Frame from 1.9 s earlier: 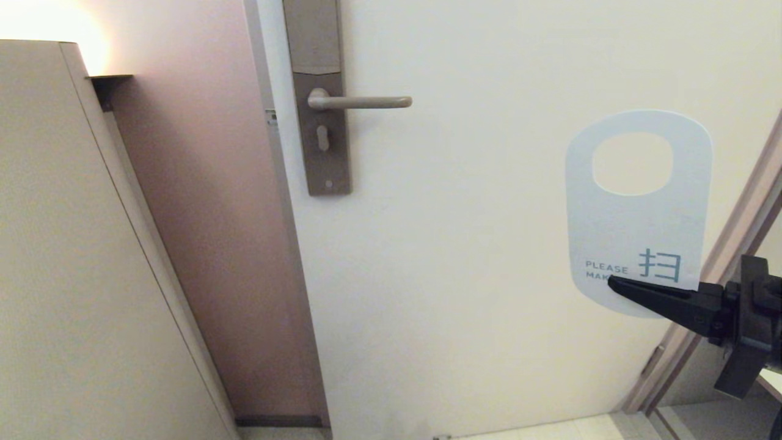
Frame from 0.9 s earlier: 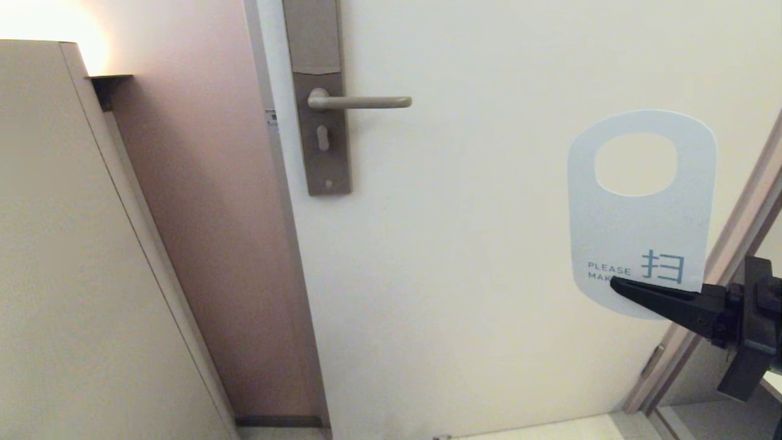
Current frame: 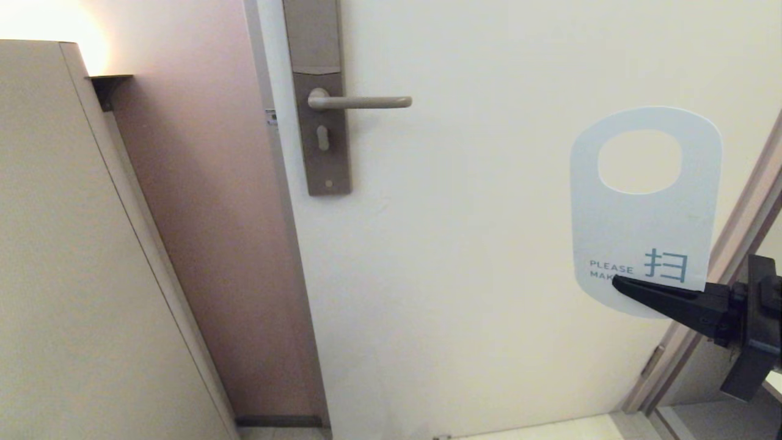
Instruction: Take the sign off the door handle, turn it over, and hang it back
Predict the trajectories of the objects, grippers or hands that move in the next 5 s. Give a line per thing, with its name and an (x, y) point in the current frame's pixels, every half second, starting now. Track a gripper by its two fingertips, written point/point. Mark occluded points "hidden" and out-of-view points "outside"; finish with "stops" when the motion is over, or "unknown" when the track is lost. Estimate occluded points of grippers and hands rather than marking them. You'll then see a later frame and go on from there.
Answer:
blue door hanger sign: (645, 213) (654, 215) (662, 217) (659, 228) (657, 232) (653, 240) (651, 241) (647, 249) (638, 256) (626, 211) (611, 151)
robot's right gripper: (614, 275)/(615, 274) (620, 278)/(621, 276) (628, 279)/(629, 277) (625, 290)/(626, 288) (624, 293)/(625, 292) (623, 299)/(623, 297) (623, 298)/(624, 297) (622, 303)/(623, 301) (617, 317)/(618, 316) (603, 277)/(604, 276) (582, 204)/(583, 203)

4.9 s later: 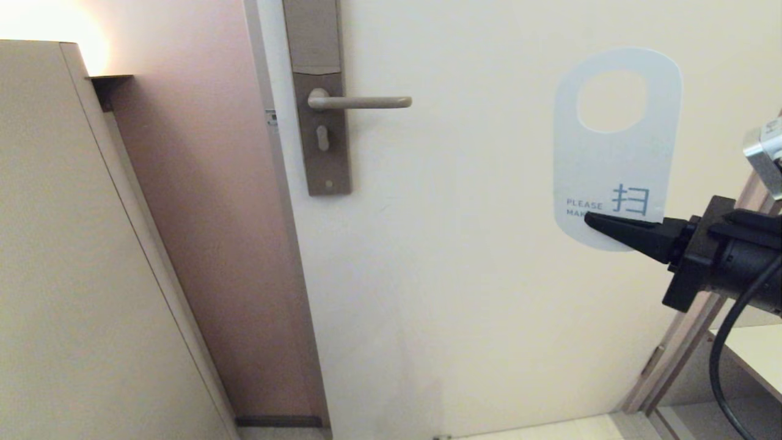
blue door hanger sign: (616, 152) (577, 145) (538, 138) (504, 140) (482, 126) (461, 104) (442, 112) (432, 128) (422, 142) (414, 147) (415, 141)
robot's right gripper: (587, 214)/(588, 213) (543, 193)/(545, 192) (517, 192)/(518, 191) (491, 188)/(492, 187) (471, 173)/(472, 172) (452, 147)/(453, 146) (435, 152)/(436, 151) (429, 166)/(430, 166) (421, 175)/(422, 174) (412, 183)/(413, 183) (415, 177)/(416, 176)

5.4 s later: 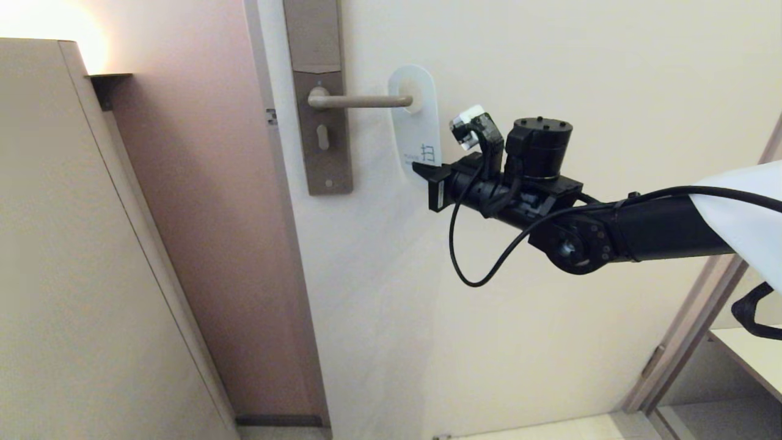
blue door hanger sign: (415, 125) (415, 123) (410, 123) (394, 131) (371, 142) (360, 145) stops
robot's right gripper: (416, 161)/(417, 160) (423, 155)/(424, 154) (410, 163)/(411, 162) (396, 170)/(398, 170) (369, 183)/(371, 182) (352, 192)/(354, 192) (332, 210)/(366, 198) (334, 210)/(384, 192) (357, 185)/(413, 168) (369, 187)/(404, 176) (384, 152)/(385, 152)

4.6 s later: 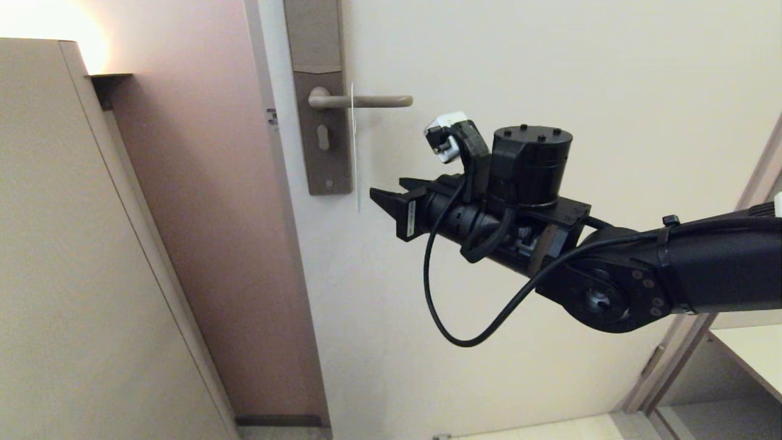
blue door hanger sign: (356, 148) (358, 147) (351, 148) (323, 147) stops
robot's right gripper: (373, 186)/(402, 176) (382, 148)/(383, 148) (357, 146)/(358, 145) (321, 153)/(322, 152) (309, 170)/(310, 169) (307, 161)/(308, 160) (325, 199)/(326, 199) (422, 194)/(423, 193) (592, 200)/(594, 199) (694, 288)/(696, 288) (751, 380)/(752, 379)

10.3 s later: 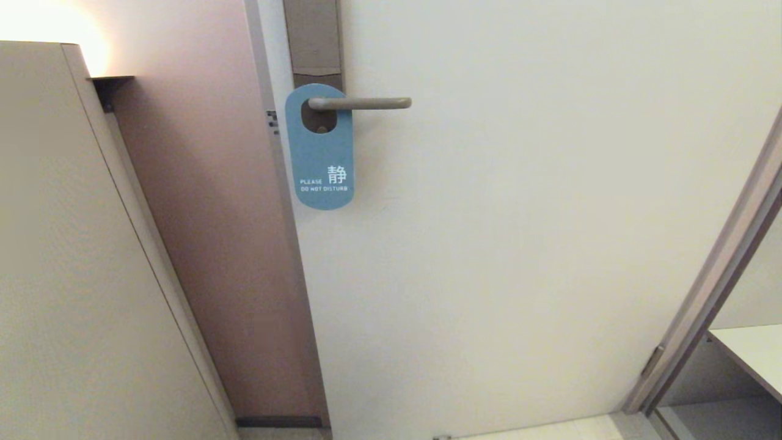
robot's left gripper: outside (44, 285)/(46, 285) (141, 190)/(143, 190) (207, 162)/(208, 162) (226, 169)/(226, 169) (235, 178)/(241, 180) (238, 180)/(249, 185) (254, 176)/(260, 185) (266, 170)/(268, 179) (286, 166)/(288, 177) (294, 165)/(297, 175)

